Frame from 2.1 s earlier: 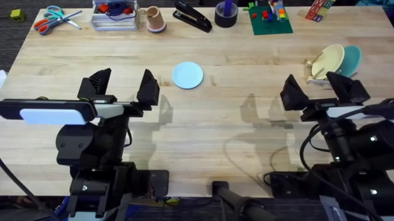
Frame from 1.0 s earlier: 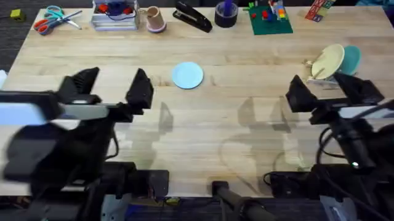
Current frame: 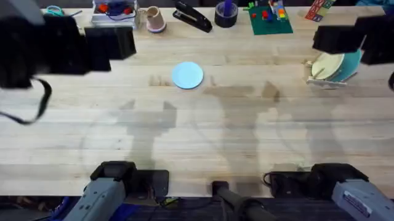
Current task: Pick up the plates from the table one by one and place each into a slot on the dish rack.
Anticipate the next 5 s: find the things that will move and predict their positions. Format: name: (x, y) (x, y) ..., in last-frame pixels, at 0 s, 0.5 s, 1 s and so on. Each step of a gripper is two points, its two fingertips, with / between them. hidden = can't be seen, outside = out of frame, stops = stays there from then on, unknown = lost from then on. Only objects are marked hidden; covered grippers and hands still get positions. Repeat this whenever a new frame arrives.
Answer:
robot's left gripper: (72, 35)/(121, 36) (85, 33)/(130, 32) (92, 39)/(133, 38) (116, 45)/(116, 45) (131, 39)/(131, 39) (158, 43)/(158, 43) (169, 61)/(169, 61) (172, 63)/(172, 63) (173, 62)/(173, 62) (180, 72)/(180, 72) (180, 72)/(180, 72)
robot's right gripper: (321, 34)/(366, 31) (315, 35)/(358, 29) (315, 39)/(357, 29) stops

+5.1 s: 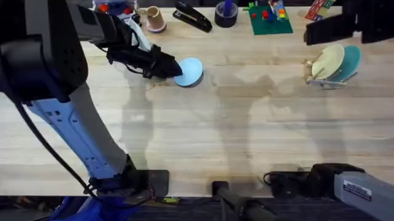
light blue plate: (188, 72) (188, 72) (188, 72) (188, 72) (188, 72) (188, 72) (187, 71) (186, 73) (184, 75) (184, 76) (214, 57)
robot's left gripper: (180, 72)/(180, 72) (180, 72)/(180, 72) (180, 72)/(180, 72) (180, 72)/(180, 72) (180, 72)/(180, 72) (180, 72)/(180, 72) (180, 72)/(180, 72) (180, 71)/(180, 71) (177, 71)/(177, 71) (172, 56)/(172, 56) (155, 44)/(155, 44)
robot's right gripper: (309, 37)/(349, 28) (264, 43)/(292, 48) (221, 60)/(244, 67) (197, 61)/(219, 66) (191, 62)/(213, 68) (185, 60)/(205, 69) (190, 69)/(196, 72) (192, 69)/(192, 69) (189, 71)/(189, 71) (189, 74)/(189, 74) (209, 62)/(209, 62)

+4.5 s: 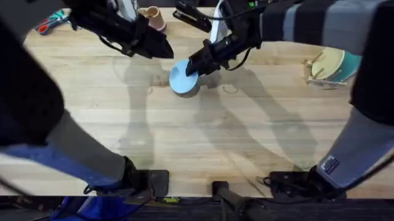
light blue plate: (184, 76) (216, 55) (250, 35) (299, 34) (338, 37) (359, 47) (377, 54) (389, 50) (384, 46) (377, 46) (373, 47)
robot's left gripper: (171, 54)/(171, 54) (154, 44)/(154, 44) (132, 53)/(132, 53) (115, 54)/(145, 53) (111, 55)/(149, 53) stops
robot's right gripper: (189, 74)/(189, 74) (211, 61)/(211, 61) (258, 35)/(258, 35) (314, 31)/(314, 31) (348, 37)/(348, 37) (365, 46)/(365, 46) (393, 55)/(393, 55) outside outside (390, 47)/(390, 47) (389, 45)/(389, 45)

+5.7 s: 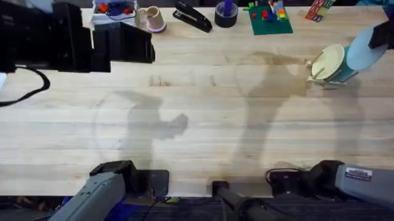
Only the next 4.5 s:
light blue plate: (368, 47) (364, 49) (359, 51) (352, 55) (346, 58) (345, 59) (338, 62) stops
robot's right gripper: (378, 45)/(378, 45) (374, 45)/(374, 45) (366, 48)/(366, 48) (361, 51)/(361, 51) (353, 56)/(353, 56) (353, 56)/(353, 56) (351, 56)/(355, 56) (352, 56)/(354, 56) (364, 48)/(366, 48) (363, 48)/outside

